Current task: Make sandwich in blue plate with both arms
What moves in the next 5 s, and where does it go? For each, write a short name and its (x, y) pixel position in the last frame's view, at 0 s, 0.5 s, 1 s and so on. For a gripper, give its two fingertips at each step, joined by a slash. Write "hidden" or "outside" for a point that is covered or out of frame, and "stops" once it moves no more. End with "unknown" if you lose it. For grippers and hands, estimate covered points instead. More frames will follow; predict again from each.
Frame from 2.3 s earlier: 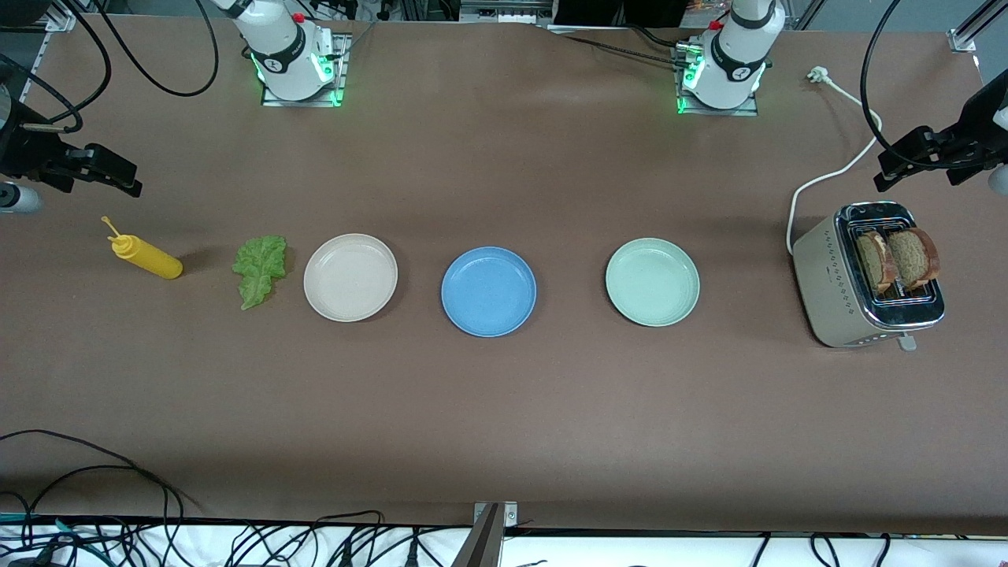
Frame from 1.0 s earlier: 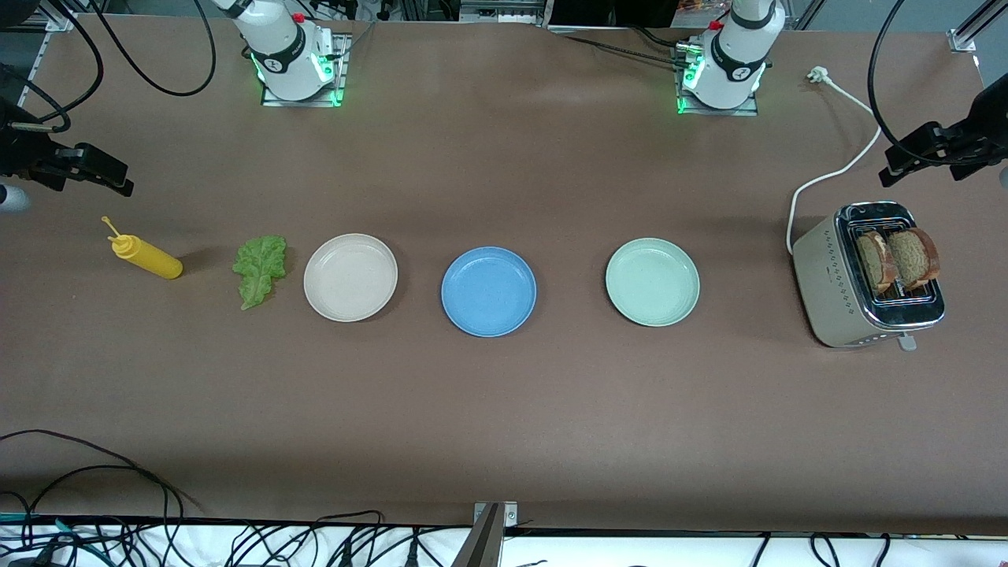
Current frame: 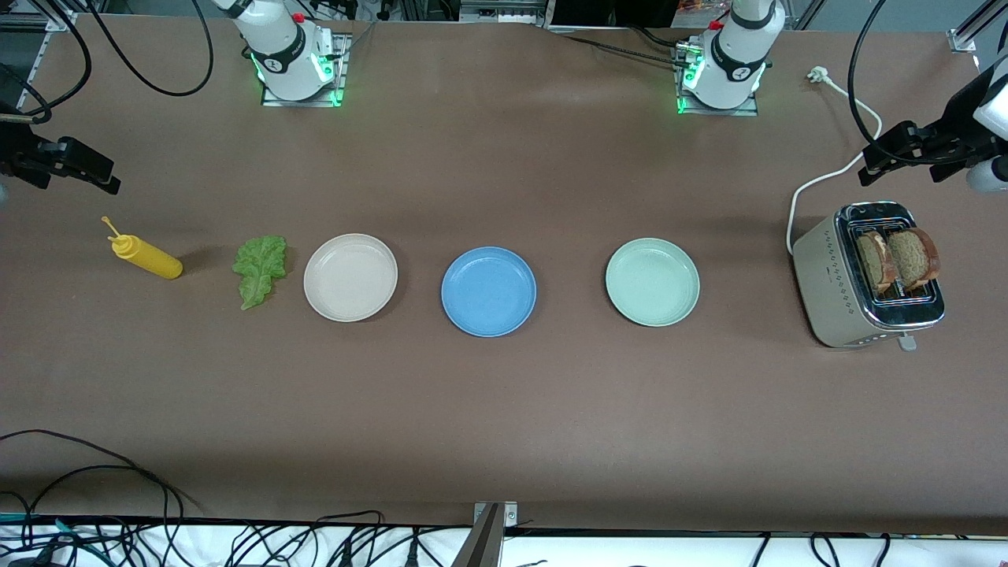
robot's left gripper: (863, 178)/(930, 175) (862, 181)/(928, 177) (859, 184)/(924, 180) (870, 181)/(936, 177) (886, 181)/(951, 174) (887, 176)/(952, 169) (874, 176)/(939, 170) (864, 188)/(925, 182) (857, 212)/(914, 205) (868, 225)/(922, 219) (857, 227)/(909, 223)
robot's right gripper: (49, 182)/(114, 188) (51, 184)/(115, 190) (33, 181)/(98, 189) (28, 180)/(91, 188) (28, 180)/(92, 189) (27, 190)/(90, 199) stops

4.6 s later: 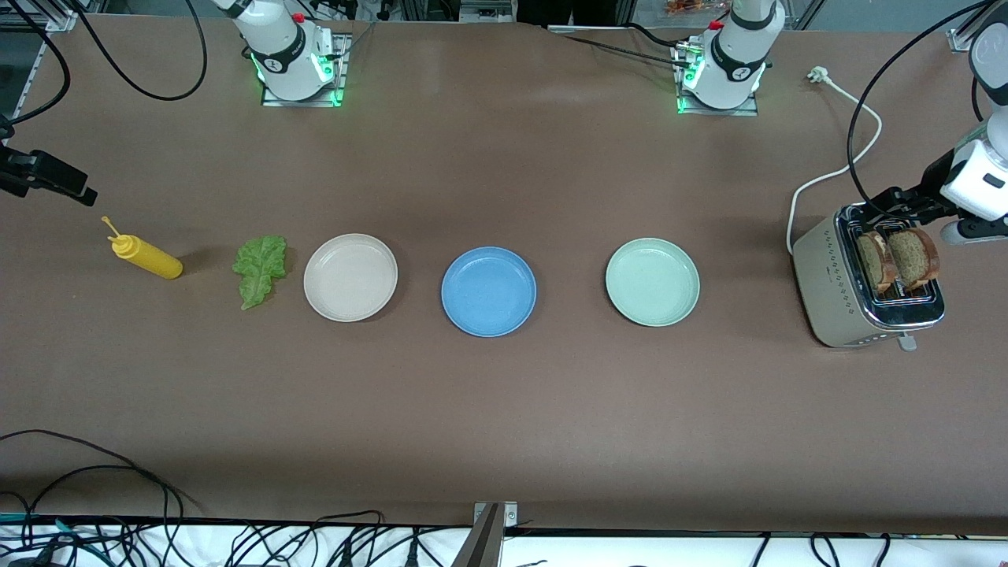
robot's left gripper: (865, 226)/(919, 220) (858, 230)/(909, 225) (853, 246)/(903, 242) (851, 251)/(900, 247) (860, 251)/(887, 249) (871, 247)/(883, 247) (873, 246)/(880, 246) (874, 246)/(878, 246) (885, 241)/(889, 241) (910, 230)/(913, 230) (892, 229)/(896, 229)

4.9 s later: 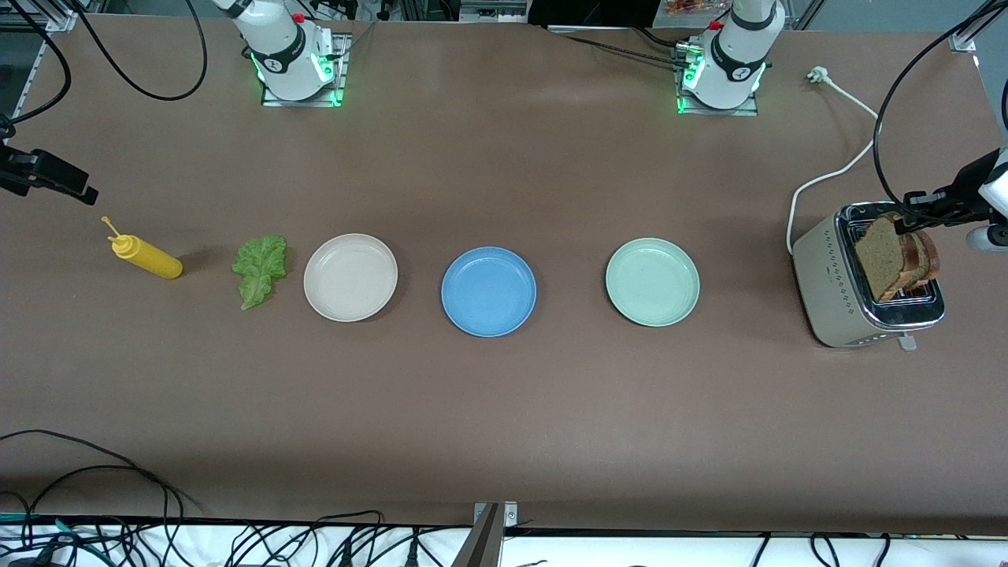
bread slice: (882, 258) (834, 261) (779, 269) (711, 287) (633, 294) (569, 276) (504, 258) (488, 269) (477, 282) (469, 291) (468, 298)
robot's left gripper: (899, 228)/(903, 228) (861, 231)/(864, 232) (806, 237)/(808, 238) (732, 262)/(734, 263) (647, 275)/(648, 275) (575, 269)/(577, 269) (516, 241)/(518, 242) (479, 247)/(481, 247) (477, 267)/(479, 267) (477, 274)/(479, 274) (479, 278)/(481, 279)

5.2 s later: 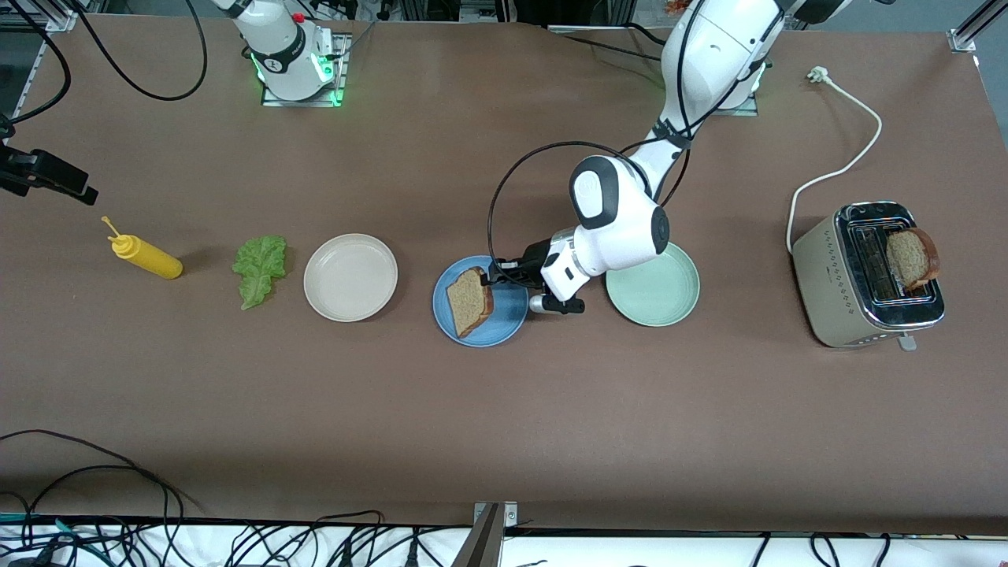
robot's left gripper: (481, 280)/(483, 281) (484, 287)/(497, 288) (504, 305)/(533, 306) (550, 313)/(577, 313) (652, 303)/(682, 310) (735, 278)/(774, 291) (783, 256)/(832, 267) (813, 234)/(870, 245) (844, 225)/(908, 235) (876, 219)/(946, 228) (878, 214)/(947, 222)
robot's right gripper: (28, 190)/(91, 198) (28, 190)/(91, 198) (28, 190)/(91, 198) (29, 190)/(92, 199) (43, 194)/(105, 202) (79, 189)/(139, 194) (143, 235)/(192, 238) (182, 252)/(226, 252) (206, 268)/(244, 267) (228, 268)/(246, 267) (237, 272)/(239, 272)

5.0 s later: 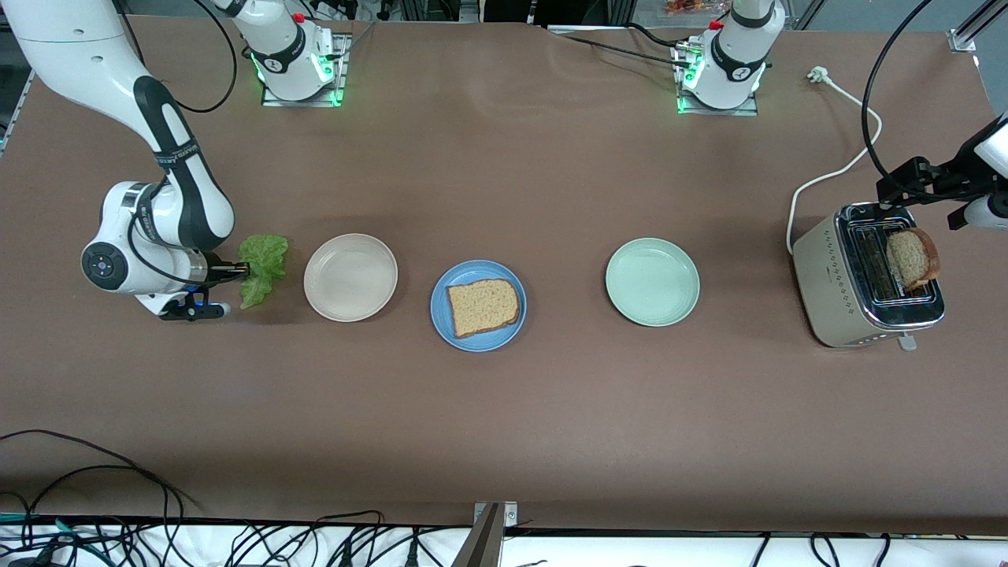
green lettuce leaf: (261, 268) (255, 270) (236, 260) (260, 260) (342, 266) (424, 279) (486, 292) stops
robot's left gripper: (878, 215)/(947, 222) (876, 210)/(945, 218) (876, 208)/(945, 215) (882, 208)/(951, 214) (901, 208)/(971, 212) (898, 210)/(968, 215) (892, 211)/(961, 217) stops
robot's right gripper: (237, 272)/(240, 272) (230, 275)/(231, 275) (210, 270)/(212, 270) (230, 272)/(231, 272) (314, 276)/(316, 276) (407, 289)/(408, 290) (466, 292)/(467, 293) (465, 297)/(469, 300) (439, 282)/(467, 299) (381, 267)/(425, 285) (315, 263)/(367, 272)

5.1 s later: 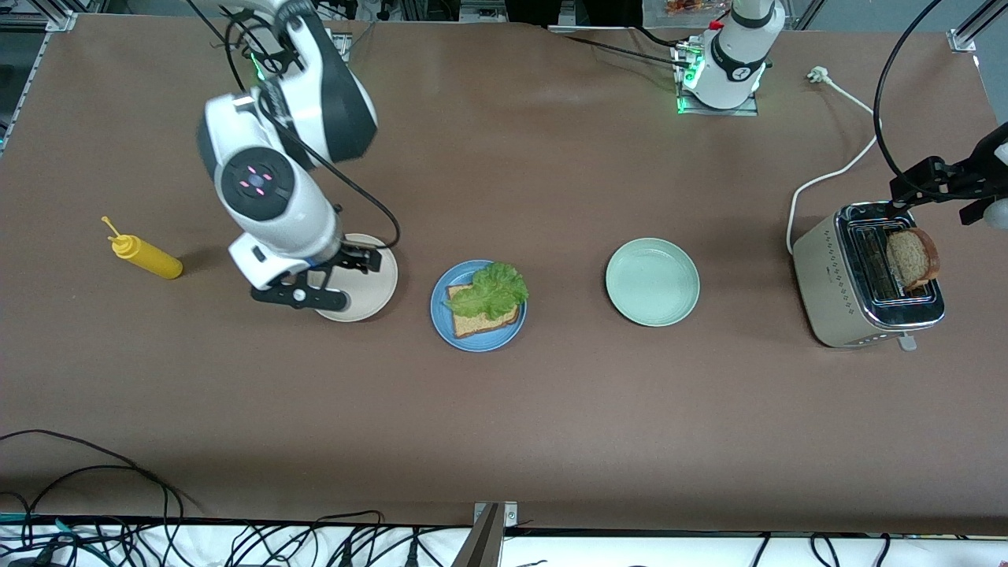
robot's right gripper: (308, 261)/(361, 268) (251, 236)/(307, 236) (182, 238)/(237, 227) (105, 215)/(155, 188) (46, 214)/(86, 175) (48, 245)/(73, 201) (58, 271)/(65, 228) (101, 291)/(100, 253) (118, 290)/(116, 252) (137, 277)/(134, 241) (149, 267)/(146, 240)

